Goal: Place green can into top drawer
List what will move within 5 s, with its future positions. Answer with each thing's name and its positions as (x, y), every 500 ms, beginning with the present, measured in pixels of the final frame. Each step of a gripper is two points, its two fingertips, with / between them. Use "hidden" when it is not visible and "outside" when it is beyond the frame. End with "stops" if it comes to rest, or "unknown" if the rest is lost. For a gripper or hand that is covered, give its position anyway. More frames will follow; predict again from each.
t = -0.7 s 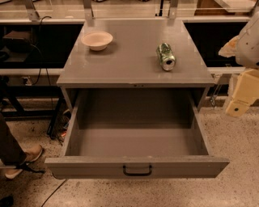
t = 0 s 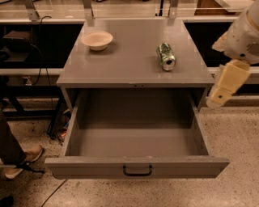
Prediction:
robot gripper with yellow fingers: (211, 106)/(211, 94) (199, 97)/(200, 86) (188, 88)/(189, 79) (177, 81)/(179, 72) (168, 76)/(172, 68) (151, 71)/(155, 62) (142, 67)/(146, 58) (146, 64)/(152, 54) (153, 60)/(163, 51) (158, 56)/(167, 46) (163, 61)/(171, 50)

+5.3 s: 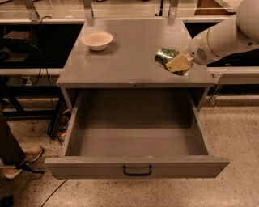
green can: (173, 61) (172, 67) (169, 84) (160, 106) (146, 116) (138, 114) (135, 114) (135, 116) (133, 117) (134, 120) (136, 123)
robot gripper with yellow fingers: (167, 68)/(174, 54) (167, 73)/(174, 59) (165, 92)/(172, 75) (157, 115)/(164, 97) (143, 123)/(150, 108) (134, 120)/(143, 107) (130, 120)/(140, 108) (131, 121)/(141, 109) (128, 123)/(140, 110) (130, 126)/(141, 111) (132, 129)/(143, 112)

